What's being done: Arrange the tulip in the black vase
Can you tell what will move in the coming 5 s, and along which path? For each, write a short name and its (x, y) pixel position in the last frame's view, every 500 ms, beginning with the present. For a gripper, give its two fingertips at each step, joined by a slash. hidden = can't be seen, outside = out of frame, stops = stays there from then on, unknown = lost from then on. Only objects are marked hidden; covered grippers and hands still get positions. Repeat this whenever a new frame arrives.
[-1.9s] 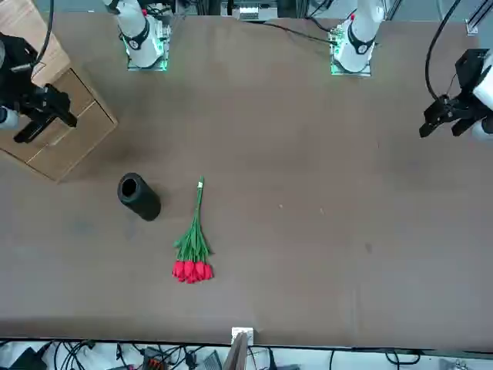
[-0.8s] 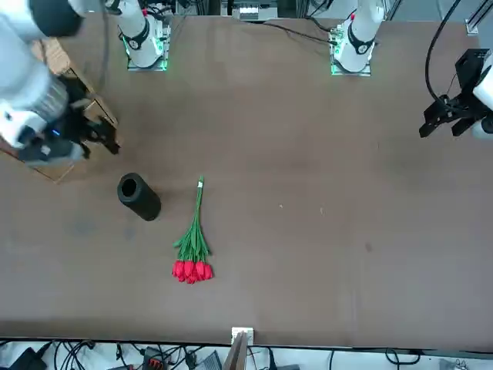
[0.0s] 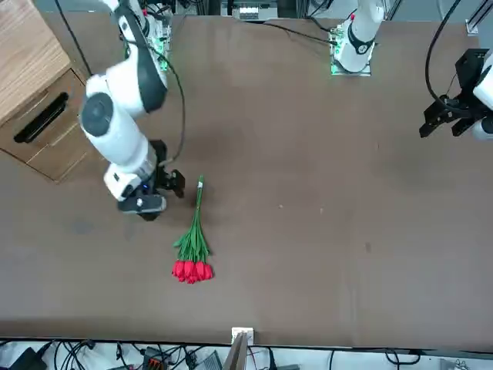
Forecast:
red tulip bouquet: (193, 240) (193, 240) (193, 240) (193, 240) (193, 240) (193, 240) (193, 240) (193, 240) (188, 244) (171, 249) (132, 249)
left gripper: (182, 196)/(160, 200) (201, 196)/(182, 200) (204, 201)/(185, 203) (206, 206)/(188, 206) (207, 210)/(190, 209) (206, 214)/(190, 211) (204, 214)/(193, 212) (200, 214)/(196, 213) (197, 214)/(193, 214) (185, 217)/(181, 215) (156, 214)/(152, 211)

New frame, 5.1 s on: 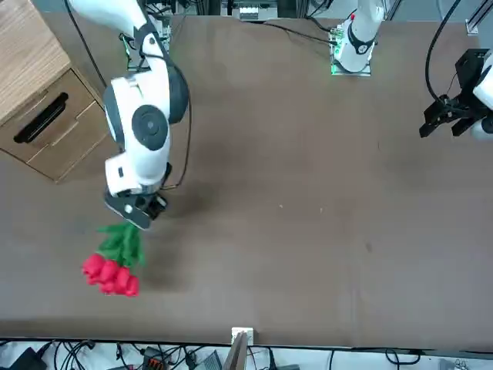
red tulip bouquet: (122, 249) (75, 226) (51, 212) (52, 196) (53, 181) (55, 172) (60, 169) (64, 167) (71, 171) (80, 176) (86, 183)
left gripper: (149, 214)/(145, 210) (114, 197)/(110, 192) (98, 197)/(96, 191) (96, 191)/(95, 186) (94, 186)/(94, 180) (94, 184)/(94, 177) (96, 184)/(97, 178) (99, 184)/(99, 178) (103, 186)/(104, 180) (108, 188)/(109, 182) (113, 193)/(114, 180)

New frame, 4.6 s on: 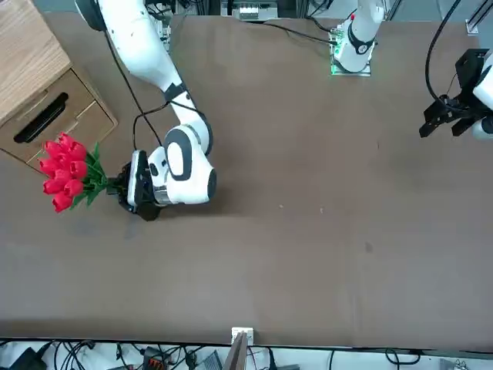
red tulip bouquet: (82, 177) (88, 185) (93, 193) (112, 185) (121, 178) stops
left gripper: (109, 189)/(110, 183) (114, 194)/(116, 178) (119, 200)/(122, 174) (130, 206)/(130, 168) (141, 200)/(135, 165) (146, 190)/(132, 160) (129, 179)/(108, 156) (95, 172)/(68, 155) (64, 167)/(31, 156) (50, 160)/(15, 152) (57, 133)/(23, 126)

